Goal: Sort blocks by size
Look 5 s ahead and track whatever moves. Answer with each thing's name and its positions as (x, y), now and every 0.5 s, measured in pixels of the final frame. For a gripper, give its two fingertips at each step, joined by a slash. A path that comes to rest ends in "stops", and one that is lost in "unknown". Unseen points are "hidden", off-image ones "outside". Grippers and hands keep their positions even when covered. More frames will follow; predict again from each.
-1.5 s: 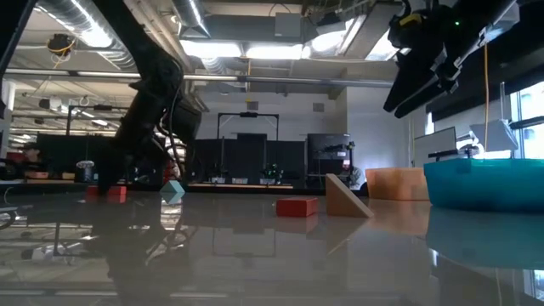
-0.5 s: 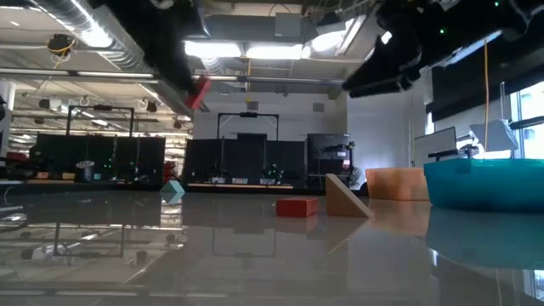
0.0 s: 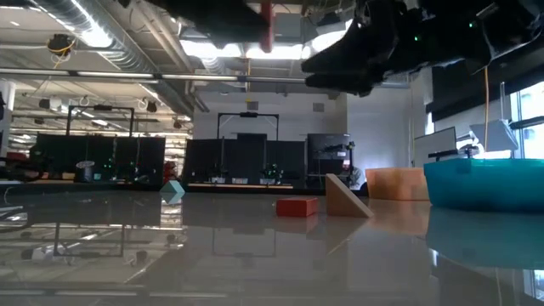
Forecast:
red rectangular block: (266, 25) (281, 22) (296, 19) (298, 21) (372, 72) (458, 134) hidden hidden hidden hidden hidden
wooden triangular block: (344, 199) (344, 199) (344, 199) (344, 199) (344, 199) (344, 199) (344, 199) (344, 199) (344, 199) (362, 198) (390, 196)
robot's left gripper: (268, 36)/(268, 28) (301, 33)/(301, 24) (299, 37)/(299, 28) (282, 33)/(280, 16) (194, 113)/(182, 101) (183, 139)/(175, 128) (210, 122)/(203, 109) (237, 142)/(233, 134) (254, 175)/(252, 174) (258, 180)/(258, 178) (247, 190)/(245, 188)
robot's right gripper: (302, 69)/(306, 84) (282, 51)/(286, 68) (281, 54)/(282, 61) (283, 53)/(284, 61) (367, 90)/(369, 94) (469, 150)/(476, 151) (485, 176)/(497, 177) (396, 96)/(402, 112) (333, 116)/(328, 134) (294, 147)/(284, 158) (299, 201)/(292, 191)

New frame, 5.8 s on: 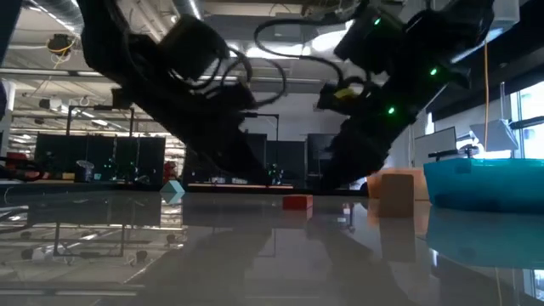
red rectangular block: (298, 202) (296, 202) (296, 202) (295, 202) (297, 201) (299, 200) (298, 200) (297, 201) (299, 188) (336, 143) (412, 126)
wooden triangular block: (396, 196) (396, 196) (396, 196) (396, 196) (402, 197) (408, 198) stops
robot's left gripper: (263, 183)/(270, 184) (272, 198)/(279, 201) (267, 174)/(274, 176) (271, 188)/(281, 190) (272, 207)/(280, 211) (261, 203)/(268, 205) (233, 191)/(236, 193) (235, 189)/(237, 192) (228, 188)/(229, 190) (191, 135)/(186, 139) (184, 128)/(175, 132)
robot's right gripper: (318, 189)/(326, 181) (287, 181)/(298, 175) (307, 155)/(313, 154) (301, 194)/(308, 186) (309, 202)/(315, 192) (322, 174)/(327, 169) (308, 191)/(306, 182) (294, 207)/(288, 203) (292, 209)/(290, 207) (322, 135)/(322, 136) (408, 115)/(412, 116)

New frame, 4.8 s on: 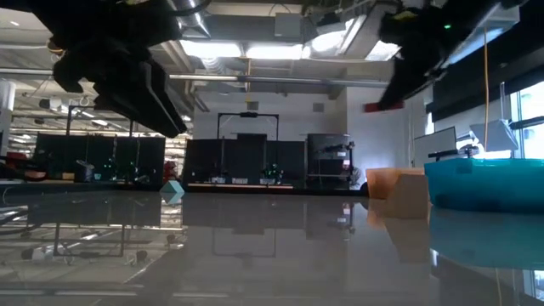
red rectangular block: (383, 106) (455, 155) hidden hidden hidden hidden hidden hidden hidden hidden hidden
robot's left gripper: (184, 131)/(176, 135) (187, 126)/(178, 131) (190, 125)/(184, 129) (190, 126)/(185, 128) (203, 120)/(201, 122) (151, 108)/(141, 107) (46, 136)/(28, 134) outside outside outside outside
robot's right gripper: (377, 109)/(379, 111) (450, 153)/(457, 153) (465, 170)/(474, 168) (456, 160)/(471, 160) (382, 104)/(386, 119) (336, 139)/(340, 149) (322, 124)/(326, 135) stops

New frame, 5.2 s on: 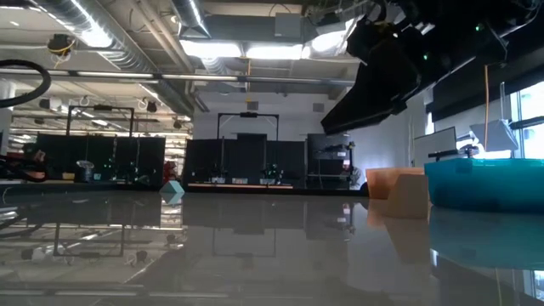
long teal block: hidden (22, 83) (189, 9) (253, 7) (278, 7) (297, 14) (391, 75) hidden hidden hidden hidden
robot's left gripper: outside (31, 95)/(11, 87) outside outside outside outside (87, 83)/(74, 64) (48, 101)/(34, 89) outside outside outside
robot's right gripper: (321, 124)/(325, 131) (310, 56)/(310, 78) (280, 28)/(277, 57) (270, 4)/(266, 40) outside/(258, 13) outside/(263, 12) (391, 97)/(393, 101) (487, 157)/(493, 155) (478, 162)/(498, 157) (475, 162)/(494, 155) (476, 162)/(493, 155)

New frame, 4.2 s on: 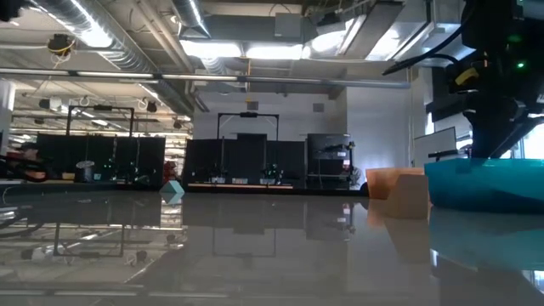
wooden rectangular block: hidden hidden hidden hidden hidden hidden hidden (31, 59) (116, 55) (201, 51) (226, 61)
robot's left gripper: outside outside outside outside outside outside outside (40, 73)/(17, 61) (161, 34)/(151, 24) (220, 42)/(218, 38) (240, 83)/(241, 87)
robot's right gripper: (476, 162)/(495, 156) (476, 162)/(494, 155) (475, 162)/(492, 155) (475, 162)/(492, 155) (476, 162)/(492, 155) (465, 131)/(478, 130) (444, 115)/(456, 119) (414, 97)/(424, 108) (370, 69)/(377, 86) (310, 61)/(319, 82) (258, 34)/(274, 76)

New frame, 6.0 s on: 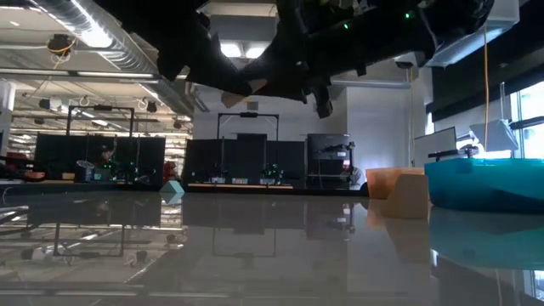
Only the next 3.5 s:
wooden rectangular block: (243, 89) (257, 91) (325, 76) (433, 99) (470, 152) hidden hidden hidden
robot's left gripper: (248, 83)/(250, 87) (249, 79)/(251, 83) (165, 40)/(153, 28) (108, 68)/(95, 57) (103, 72)/(87, 59) outside outside outside
robot's right gripper: (240, 78)/(247, 89) (244, 88)/(248, 92) (316, 63)/(319, 65) (435, 87)/(438, 89) (468, 148)/(473, 148) (467, 153)/(487, 152) stops

